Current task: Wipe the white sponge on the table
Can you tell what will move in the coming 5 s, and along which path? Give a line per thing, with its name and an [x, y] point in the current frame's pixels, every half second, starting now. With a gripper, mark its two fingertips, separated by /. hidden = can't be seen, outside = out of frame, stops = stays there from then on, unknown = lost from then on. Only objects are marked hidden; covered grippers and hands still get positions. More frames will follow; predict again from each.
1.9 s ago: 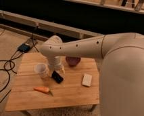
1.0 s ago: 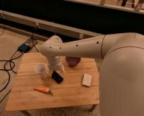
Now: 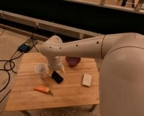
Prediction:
robot's right gripper: [51, 77]/[65, 75] [51, 77]/[65, 75] [51, 77]/[65, 75] [51, 77]/[65, 75] [51, 77]/[65, 75] [51, 77]/[65, 75] [54, 77]/[68, 75] [63, 75]/[76, 74] [70, 74]/[83, 74] [76, 76]/[88, 76] [77, 78]/[90, 78]

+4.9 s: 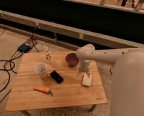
white sponge: [87, 80] [87, 80] [87, 80] [87, 80] [87, 80] [87, 80] [86, 81] [86, 81] [85, 80] [84, 79] [81, 78]
robot's right gripper: [77, 78]/[89, 78] [78, 78]/[90, 79] [79, 78]/[91, 79] [79, 78]/[91, 79] [80, 78]/[91, 78] [81, 78]/[90, 78] [85, 78]/[86, 78] [85, 79]/[86, 79] [86, 78]/[86, 78] [83, 77]/[83, 77] [77, 76]/[78, 76]

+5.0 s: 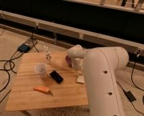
white sponge: [81, 78] [75, 77] [72, 82] [71, 87] [75, 90] [79, 91] [83, 89] [87, 87] [89, 84] [88, 81] [84, 78]
robot's right gripper: [77, 76]/[78, 76] [71, 76]/[72, 76] [68, 81]/[69, 81] [67, 87]/[68, 87] [72, 90]/[73, 89] [77, 89]/[78, 89] [82, 87]/[83, 86] [87, 83]/[88, 83] [87, 81]/[88, 81] [85, 78]/[86, 78] [81, 75]/[82, 75]

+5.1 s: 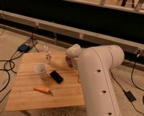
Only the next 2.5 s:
white sponge: [83, 77] [79, 77] [76, 79] [73, 84] [71, 92] [73, 97]
robot's right gripper: [80, 75]/[80, 75] [75, 76]/[75, 76] [70, 79]/[71, 79] [68, 84]/[69, 84] [67, 91]/[67, 91] [70, 96]/[71, 96]

